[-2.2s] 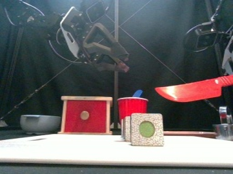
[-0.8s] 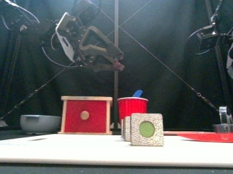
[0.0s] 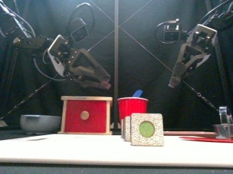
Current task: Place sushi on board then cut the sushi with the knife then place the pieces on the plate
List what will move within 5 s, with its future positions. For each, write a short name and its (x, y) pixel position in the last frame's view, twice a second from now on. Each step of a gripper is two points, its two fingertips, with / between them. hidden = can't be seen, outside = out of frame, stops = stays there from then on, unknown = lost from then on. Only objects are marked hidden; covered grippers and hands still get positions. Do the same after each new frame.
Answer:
sushi piece with red centre: (130, 128) (130, 128) (130, 128) (130, 128) (129, 128) (152, 114) (164, 115) (166, 126) (166, 130) stops
robot's left gripper: (111, 85)/(110, 77) (101, 89)/(98, 81) (98, 91)/(95, 84) (98, 92)/(95, 85) (98, 92)/(94, 86) (97, 93)/(94, 87) (97, 94)/(94, 87) (97, 96)/(94, 90) stops
robot's right gripper: (172, 72)/(169, 84) (145, 91)/(144, 98) (132, 104)/(133, 109) (128, 112)/(129, 116) (124, 122)/(125, 123) (146, 104)/(147, 107) (158, 112)/(161, 114) (159, 117)/(163, 118) (151, 98)/(153, 103) (136, 94)/(137, 103) (130, 107)/(132, 115)

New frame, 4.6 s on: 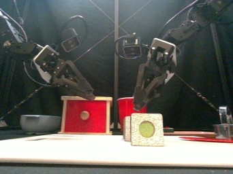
sushi piece with green centre: (133, 129) (133, 129) (137, 120) (159, 113) (177, 115) (180, 122) (180, 127) (180, 130) stops
sushi piece with red centre: (137, 129) (137, 129) (137, 129) (137, 129) (137, 129) (137, 129) (137, 129) (137, 129) (137, 129) (138, 128) (149, 121)
robot's right gripper: (134, 96)/(136, 106) (129, 111)/(131, 118) (128, 119)/(129, 123) (155, 101)/(156, 105) (177, 112)/(179, 114) (174, 114)/(179, 116) (162, 91)/(162, 99) (149, 88)/(147, 100) (137, 99)/(135, 110) (134, 114)/(133, 123) (144, 109)/(144, 114)

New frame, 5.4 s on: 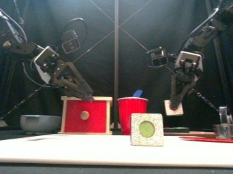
sushi piece with red centre: (174, 108) (193, 114) (198, 121) (203, 127) (206, 130) stops
sushi piece with green centre: (147, 130) (147, 130) (147, 130) (147, 130) (147, 130) (147, 130) (147, 129) (154, 123) (174, 110) (184, 112) (191, 121)
robot's right gripper: (170, 104)/(171, 108) (190, 112)/(193, 114) (190, 109)/(194, 112) (169, 79)/(170, 91) (157, 70)/(154, 88) (148, 82)/(144, 102) (142, 108)/(140, 123) (151, 111)/(148, 121) (171, 103)/(172, 108) (183, 113)/(186, 114) (186, 117)/(192, 118)

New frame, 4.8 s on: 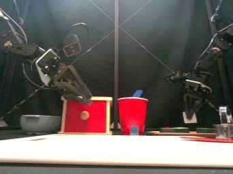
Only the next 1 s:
sushi piece with green centre: (190, 117) (193, 128) (193, 128)
robot's left gripper: (94, 102)/(93, 95) (95, 101)/(94, 95) (97, 99)/(97, 92)
robot's right gripper: (185, 116)/(190, 117) (183, 110)/(190, 112) (180, 100)/(186, 104)

